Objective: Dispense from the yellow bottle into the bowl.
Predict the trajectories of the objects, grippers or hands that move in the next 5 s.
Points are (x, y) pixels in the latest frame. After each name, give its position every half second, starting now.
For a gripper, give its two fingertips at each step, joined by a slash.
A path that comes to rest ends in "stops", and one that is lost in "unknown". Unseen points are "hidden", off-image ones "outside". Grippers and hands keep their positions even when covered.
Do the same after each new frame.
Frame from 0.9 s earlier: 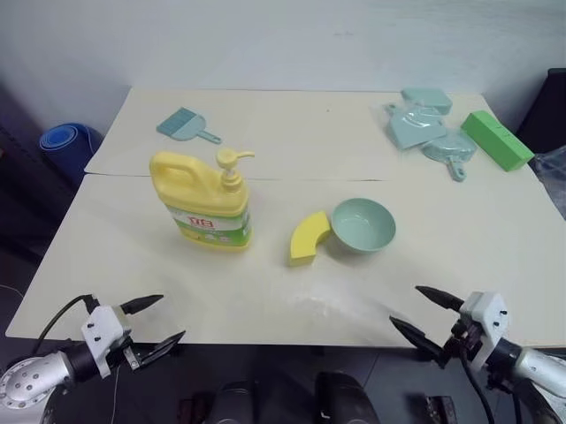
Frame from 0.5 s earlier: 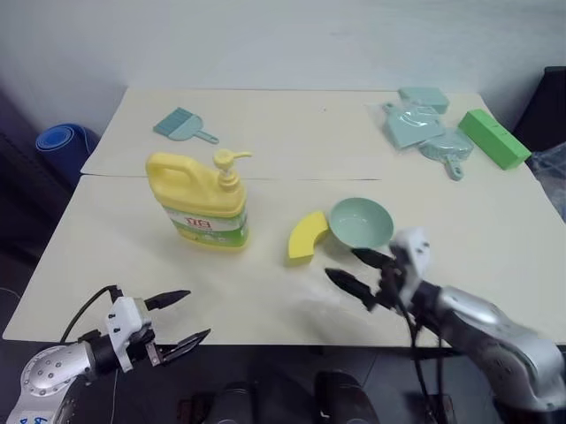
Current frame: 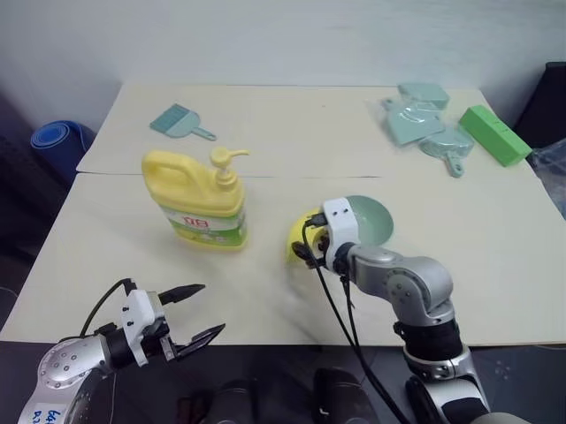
yellow curved foam block: (304, 236) (290, 229) (276, 222) (305, 203) (443, 211) (476, 222) (486, 223) (487, 222) (483, 221) (473, 217) (465, 213)
pale green bowl: (361, 223) (358, 223) (355, 222) (355, 222) (353, 221) (357, 222) (362, 223) (357, 223) (315, 170) (276, 164) (251, 164)
yellow pump bottle: (198, 200) (195, 200) (192, 201) (191, 201) (189, 201) (195, 200) (201, 199) (201, 199) (198, 199) (189, 202) (181, 206)
left gripper: (206, 285)/(225, 324) (208, 286)/(229, 325) (211, 287)/(232, 325) (219, 280)/(241, 319) (253, 243)/(273, 287) (242, 246)/(261, 286) (235, 246)/(256, 283) (227, 237)/(249, 273) (197, 96)/(204, 103) (212, 117)/(216, 122) (221, 135)/(223, 138)
right gripper: (291, 245)/(314, 234) (286, 244)/(305, 229) (280, 243)/(296, 224) (313, 229)/(330, 211) (446, 225)/(466, 217) (424, 231)/(449, 209) (335, 251)/(355, 230) (330, 240)/(337, 234) (294, 204)/(300, 194) (260, 201)/(265, 190) (240, 201)/(244, 190)

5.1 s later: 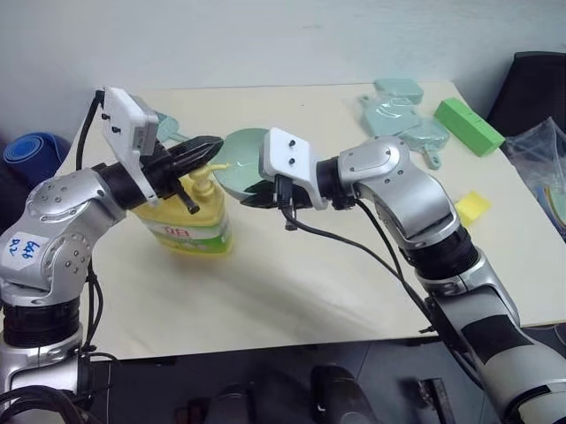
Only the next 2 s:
yellow curved foam block: (463, 213) (467, 217) (475, 220) (481, 223) (487, 226)
pale green bowl: (251, 165) (259, 167) (287, 175) (330, 198) (373, 222)
yellow pump bottle: (180, 207) (195, 205) (199, 202) (203, 200) (206, 198)
left gripper: (221, 138)/(224, 141) (219, 145)/(222, 149) (207, 163)/(212, 169) (195, 220)/(204, 235) (182, 277)/(195, 301)
right gripper: (240, 202)/(244, 191) (247, 202)/(252, 190) (275, 213)/(282, 197) (319, 247)/(329, 221) (363, 281)/(377, 244)

